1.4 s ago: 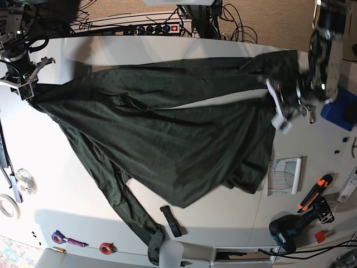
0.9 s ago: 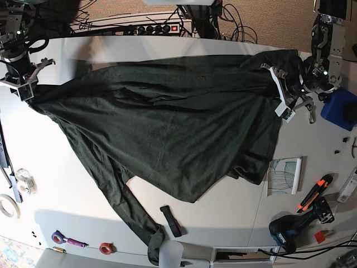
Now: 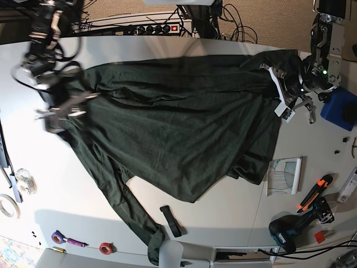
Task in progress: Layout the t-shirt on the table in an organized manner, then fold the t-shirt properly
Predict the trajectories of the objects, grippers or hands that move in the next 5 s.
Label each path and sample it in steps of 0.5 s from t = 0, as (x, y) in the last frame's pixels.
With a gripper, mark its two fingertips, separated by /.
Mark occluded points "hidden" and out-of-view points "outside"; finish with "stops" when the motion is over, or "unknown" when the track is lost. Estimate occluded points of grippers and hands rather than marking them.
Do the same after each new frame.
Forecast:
robot's left gripper: (265, 100)/(264, 100) (261, 100)/(260, 100) (258, 136)/(258, 136) (272, 193)/(264, 191) (215, 192)/(205, 187) (212, 198)/(201, 193) (212, 189)/(209, 188) (174, 191)/(173, 191) (184, 147)/(184, 147) (209, 164)/(202, 158) (191, 170)/(181, 161)
robot's right gripper: (90, 137)/(75, 141) (160, 122)/(147, 130) (161, 117)/(161, 118) (161, 115)/(161, 115) stops

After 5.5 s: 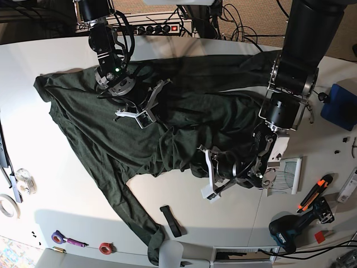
dark green long-sleeved t-shirt: (165, 127) (166, 129) (168, 134) stops
robot's left gripper: (196, 167)/(193, 165) (193, 174)/(192, 174) (236, 230)/(235, 230) (280, 235)/(266, 231) (260, 211)/(244, 206) (243, 200)/(227, 195) (230, 197)/(228, 197) (245, 227)/(244, 227) (253, 236)/(240, 234) (258, 226)/(247, 222) (262, 179)/(253, 173)
robot's right gripper: (161, 113)/(161, 113) (161, 113)/(161, 113) (161, 113)/(161, 113) (161, 113)/(161, 113) (162, 114)/(161, 115) (162, 114)/(162, 114) (162, 114)/(162, 114) (162, 113)/(162, 114) (165, 113)/(159, 117) (176, 141)/(168, 146) (113, 140)/(105, 141)

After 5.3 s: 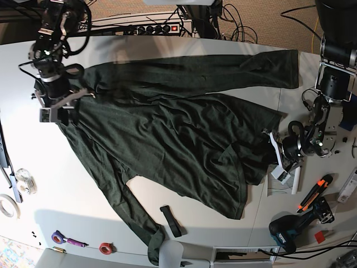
robot's left gripper: (262, 164)/(253, 157) (262, 167)/(250, 157) (249, 154)/(244, 149) (249, 157)/(241, 149) (242, 150)/(242, 150) (251, 148)/(250, 147) (270, 150)/(269, 149) (283, 125)/(283, 124) (292, 121)/(285, 115) (258, 133)/(249, 125) (226, 130)/(217, 121)
robot's right gripper: (80, 120)/(73, 120) (77, 114)/(70, 114) (77, 114)/(69, 114) (79, 103)/(72, 102) (81, 103)/(74, 103) (69, 105)/(62, 105) (58, 100)/(51, 100) (57, 100)/(50, 101) (57, 100)/(50, 101) (52, 123)/(44, 123) (69, 91)/(61, 92)

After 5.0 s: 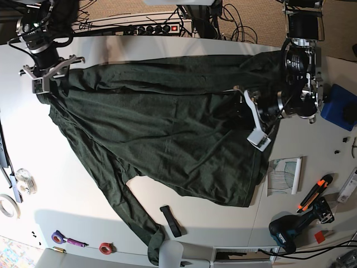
robot's left gripper: (226, 130)/(217, 121) (225, 124)/(225, 124) (239, 109)/(238, 109) (255, 117)/(255, 116) (245, 130)/(235, 123) (235, 138)/(225, 128) (234, 137)/(225, 128) (235, 135)/(226, 125) stops
robot's right gripper: (69, 91)/(61, 92) (51, 92)/(50, 92) (55, 77)/(54, 77) (42, 75)/(41, 75) (44, 75)/(40, 75) (43, 78)/(38, 76) (75, 62)/(73, 60) (112, 59)/(109, 57) (116, 57)/(114, 54) (103, 59)/(99, 54) (103, 67)/(98, 62)

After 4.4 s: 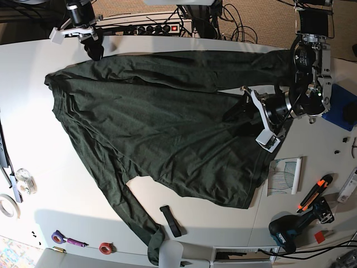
robot's left gripper: (237, 136)/(225, 124) (237, 136)/(225, 124) (238, 137)/(226, 126) (307, 124)/(295, 121) (313, 77)/(297, 74) (319, 73)/(304, 73) (306, 69)/(294, 69) (288, 71)/(278, 70) (291, 70)/(290, 69) (293, 56)/(293, 56) (291, 55)/(290, 55)
robot's right gripper: (103, 56)/(100, 52) (103, 66)/(98, 61) (102, 63)/(101, 62) (96, 64)/(96, 64) (96, 64)/(95, 64) (96, 64)/(96, 64) (96, 64)/(96, 64) (104, 65)/(104, 65) (106, 64)/(105, 64) (94, 58)/(94, 58) (77, 49)/(76, 49)

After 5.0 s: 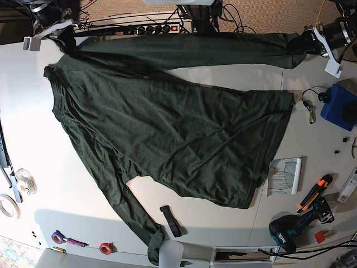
dark green long-sleeved t-shirt: (168, 123) (169, 128) (169, 134) (168, 138) (168, 139) stops
robot's left gripper: (291, 55)/(290, 55) (310, 56)/(309, 55) (308, 73)/(307, 72) (280, 117)/(279, 117) (274, 130)/(272, 130) (288, 141)/(286, 140) (291, 132)/(289, 132) (293, 123)/(283, 120) (275, 153)/(266, 147) (245, 143)/(236, 136) (233, 134)/(225, 127)
robot's right gripper: (77, 49)/(76, 49) (80, 42)/(79, 42) (79, 60)/(79, 60) (72, 80)/(71, 80) (90, 103)/(90, 103) (77, 106)/(76, 106) (75, 105)/(75, 104) (76, 109)/(67, 107) (44, 102)/(36, 97) (67, 71)/(59, 70) (70, 60)/(65, 52)

